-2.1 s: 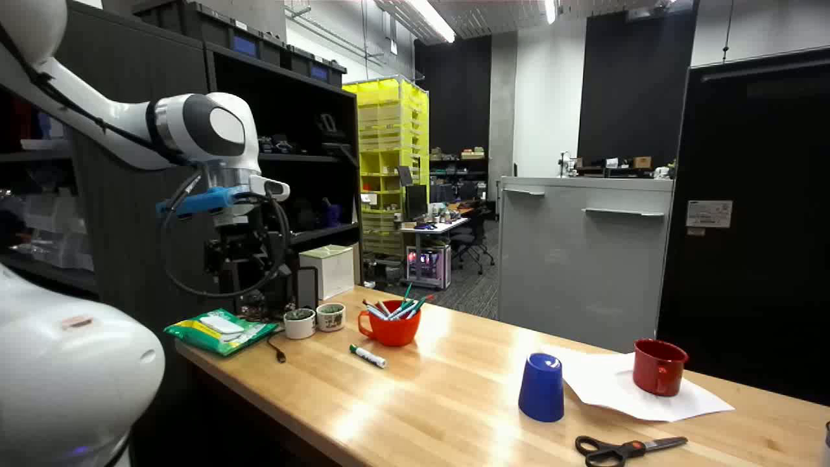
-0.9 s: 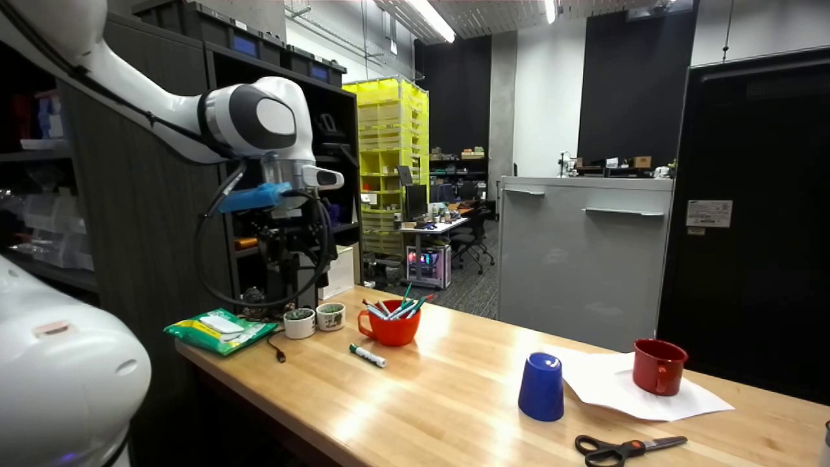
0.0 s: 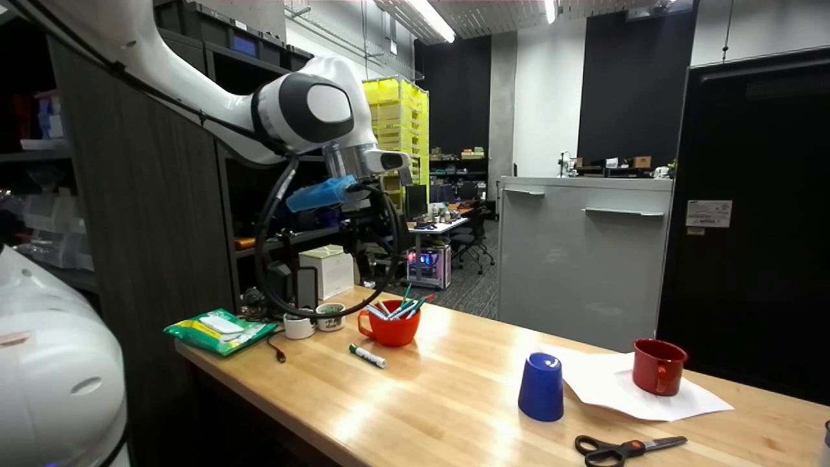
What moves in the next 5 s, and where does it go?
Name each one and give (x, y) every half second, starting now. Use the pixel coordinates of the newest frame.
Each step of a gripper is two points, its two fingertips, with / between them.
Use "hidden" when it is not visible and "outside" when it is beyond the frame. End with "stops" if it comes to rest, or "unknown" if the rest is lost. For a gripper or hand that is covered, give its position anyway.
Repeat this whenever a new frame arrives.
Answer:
gripper: (402, 280)/(369, 277) (413, 287)/(380, 282) (468, 303)/(430, 293) (540, 313)/(493, 304) (589, 336)/(537, 321) (600, 339)/(547, 324) (603, 353)/(550, 336) (625, 394)/(571, 368) (638, 415)/(586, 385) (654, 434)/(601, 401) (668, 452)/(613, 418)

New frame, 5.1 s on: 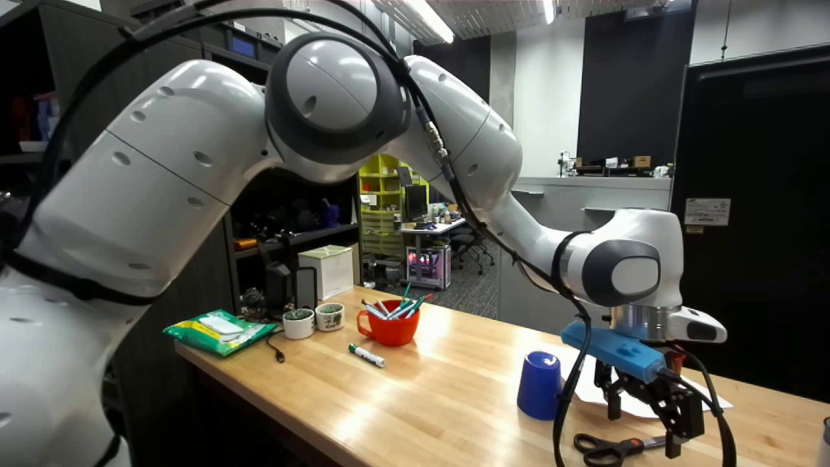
black-handled scissors: (625, 450) (625, 450) (625, 450) (627, 450) (635, 439) (620, 394) (563, 382) (505, 371) (462, 368) (458, 387) (454, 406)
gripper: (671, 457)/(616, 422) (667, 466)/(615, 431) outside/(617, 438) (644, 457)/(632, 448) (659, 446)/(646, 437) (640, 391)/(626, 385) (561, 357)/(548, 354) (500, 350)/(489, 349) (473, 361)/(462, 360) (467, 381)/(457, 379) (467, 399)/(457, 397)

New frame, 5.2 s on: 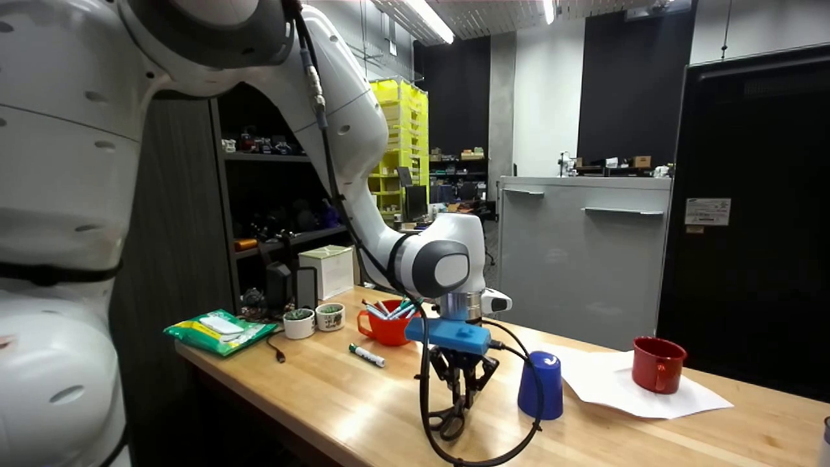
gripper: (468, 406)/(458, 403) (486, 410)/(455, 401) (503, 405)/(458, 390) (492, 406)/(445, 389) (488, 409)/(442, 392) (473, 415)/(428, 399) (463, 419)/(423, 405) (449, 422)/(427, 414) (450, 423)/(424, 414) stops

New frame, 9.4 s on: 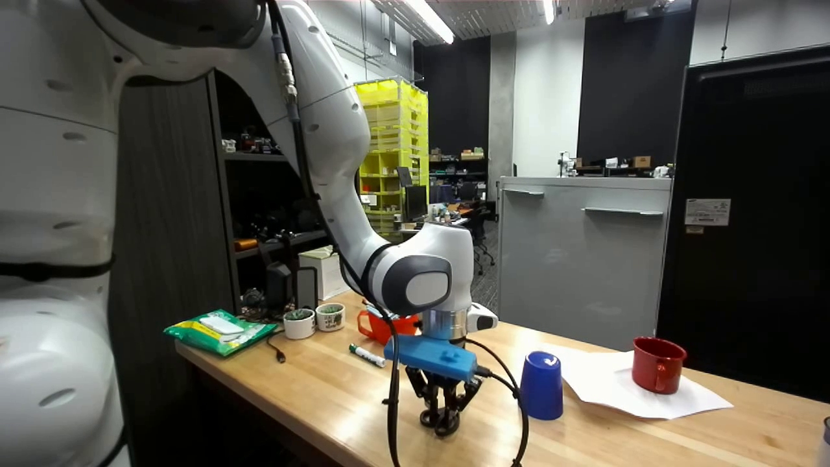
gripper: (446, 426)/(435, 422) (448, 426)/(424, 418) (448, 426)/(405, 412) (449, 426)/(408, 412) (449, 426)/(431, 419) (449, 426)/(436, 422) (461, 428)/(431, 419) (468, 431)/(423, 417) (459, 427)/(423, 417) (441, 420)/(428, 417) (447, 422)/(427, 416)

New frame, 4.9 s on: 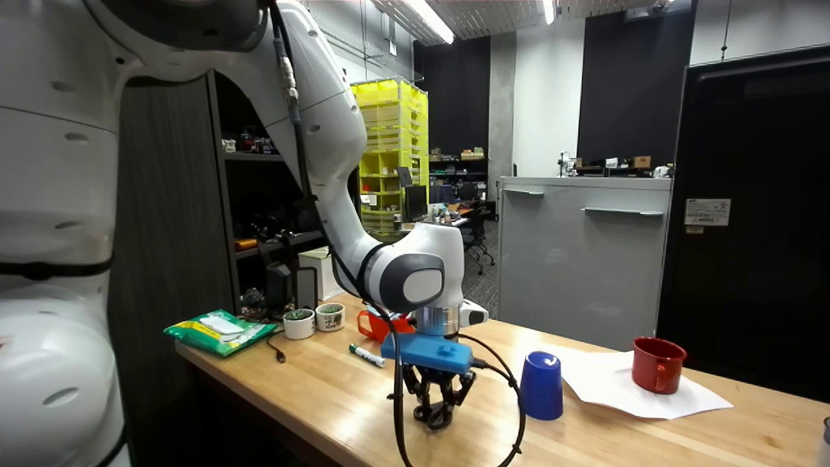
gripper: (444, 421)/(427, 417) (466, 427)/(427, 417) (470, 429)/(426, 417) (451, 422)/(426, 417) (439, 419)/(427, 416) (456, 424)/(426, 416) (471, 428)/(425, 417) (464, 425)/(426, 417) (442, 420)/(425, 416) (443, 420)/(425, 416) (464, 425)/(425, 417)

